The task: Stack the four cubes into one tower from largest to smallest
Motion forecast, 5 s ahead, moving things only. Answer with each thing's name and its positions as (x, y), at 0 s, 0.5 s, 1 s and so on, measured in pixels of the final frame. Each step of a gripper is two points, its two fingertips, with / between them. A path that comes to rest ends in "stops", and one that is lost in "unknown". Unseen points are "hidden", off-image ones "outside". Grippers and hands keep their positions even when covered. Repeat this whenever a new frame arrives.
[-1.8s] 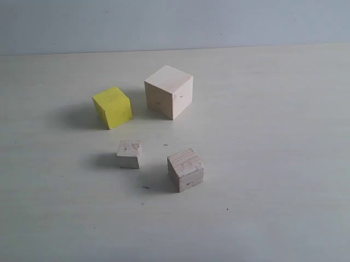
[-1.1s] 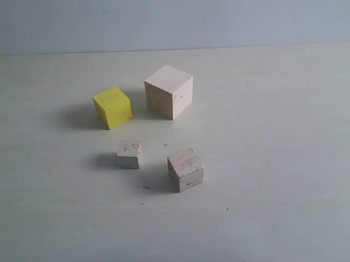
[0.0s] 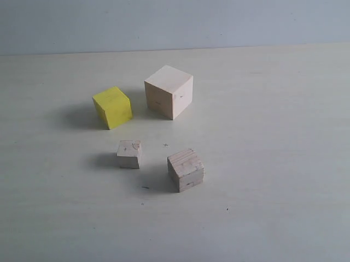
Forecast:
robot's right gripper: outside outside outside (300, 110)/(300, 110) (271, 73)/(271, 73) (202, 71)/(232, 58) (174, 58)/(205, 51) (170, 28)/(176, 27) (172, 65)/(172, 65) (173, 50)/(173, 50) (168, 69)/(168, 69)

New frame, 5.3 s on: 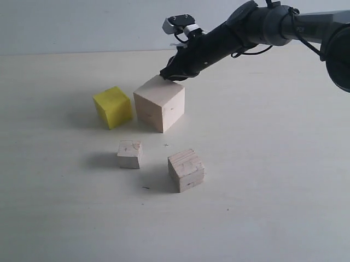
large pale wooden cube: (159, 103) (153, 117) (153, 117) (153, 117) (154, 116) (160, 111) (162, 110) (162, 110) (162, 110) (161, 113) (161, 116)
robot's right gripper: (161, 79)/(161, 79) (160, 93)/(160, 93) (119, 64)/(119, 64) (131, 109)/(131, 109) (149, 128)/(150, 128) (167, 122)/(167, 122) (153, 123)/(153, 123) (160, 64)/(160, 64) (157, 73)/(157, 73) (159, 87)/(159, 87) (159, 92)/(159, 92)

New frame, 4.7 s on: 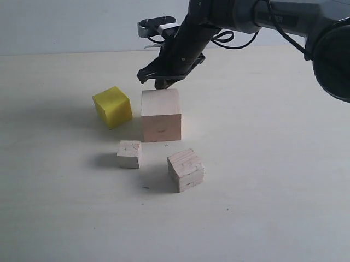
robot's left gripper: outside outside outside outside outside outside outside (67, 64)/(68, 64) (91, 96)/(91, 97) (79, 57)/(112, 82) (88, 71)/(117, 96)
robot's right gripper: (158, 89)/(158, 89) (159, 92)/(159, 92) (166, 42)/(166, 42) (199, 0)/(199, 0) outside (270, 5)/(270, 5) (270, 7)/(270, 7) (271, 39)/(271, 39) (271, 40)/(272, 40) (273, 61)/(273, 61) (274, 67)/(274, 67)

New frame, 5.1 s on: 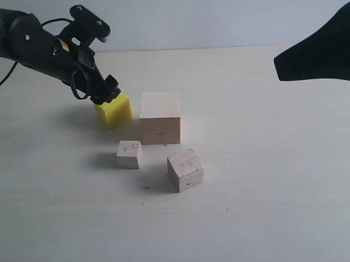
yellow cube: (112, 108) (112, 108) (111, 101) (109, 90) (106, 80) (125, 76) (142, 65) (154, 77) (156, 85) (158, 90) (158, 91)
robot's left gripper: (89, 68)/(118, 94) (93, 73)/(120, 97) (96, 88)/(121, 111) (99, 95)/(119, 113) (98, 96)/(118, 112) (113, 60)/(125, 86) (136, 47)/(139, 77) (151, 61)/(152, 87) (153, 69)/(154, 94) (154, 73)/(155, 97) (155, 75)/(156, 100)
robot's right gripper: (274, 70)/(274, 70) (276, 84)/(276, 84) (276, 84)/(276, 84) (276, 84)/(276, 84) (276, 84)/(276, 84) (276, 86)/(276, 86) (271, 88)/(272, 88) (270, 84)/(270, 84) stops

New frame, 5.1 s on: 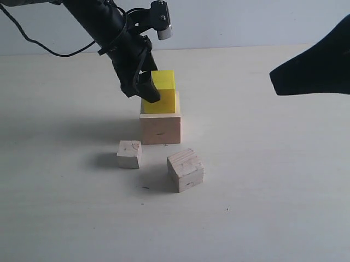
robot's left gripper: (155, 75)/(156, 100) (155, 75)/(157, 103) (156, 72)/(159, 102) (153, 48)/(158, 83) outside (65, 35)/(66, 35) (10, 67)/(11, 68) (8, 85)/(8, 86) (9, 85)/(9, 85) (9, 81)/(10, 82) (10, 80)/(10, 81)
robot's right gripper: (270, 84)/(271, 84) (271, 87)/(271, 87) (272, 91)/(272, 91) (272, 92)/(272, 92) (272, 100)/(272, 100) (209, 139)/(234, 132) (177, 151)/(210, 139) (165, 153)/(196, 144) (172, 167)/(202, 156) (173, 175)/(202, 164) (174, 179)/(201, 170)

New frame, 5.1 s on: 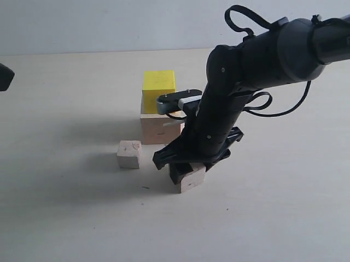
medium wood-grain cube: (187, 171) (203, 145) (217, 80) (193, 59) (161, 50) (164, 56) (164, 62) (160, 63) (160, 64) (160, 63) (159, 60)
robot's left gripper: (10, 80)/(10, 81) (10, 80)/(10, 81) (13, 80)/(13, 81) (10, 95)/(10, 95) (10, 101)/(10, 101) (23, 115)/(23, 115) (26, 113)/(26, 114) (28, 109)/(28, 109) (32, 109)/(32, 109) stops
robot's right gripper: (175, 180)/(201, 171) (195, 167)/(223, 155) (211, 89)/(241, 85) (167, 58)/(201, 58) (139, 52)/(174, 56) (144, 60)/(177, 64) (144, 65)/(177, 68) (140, 66)/(174, 69) (140, 66)/(174, 69) (140, 71)/(172, 73) (140, 63)/(173, 66)

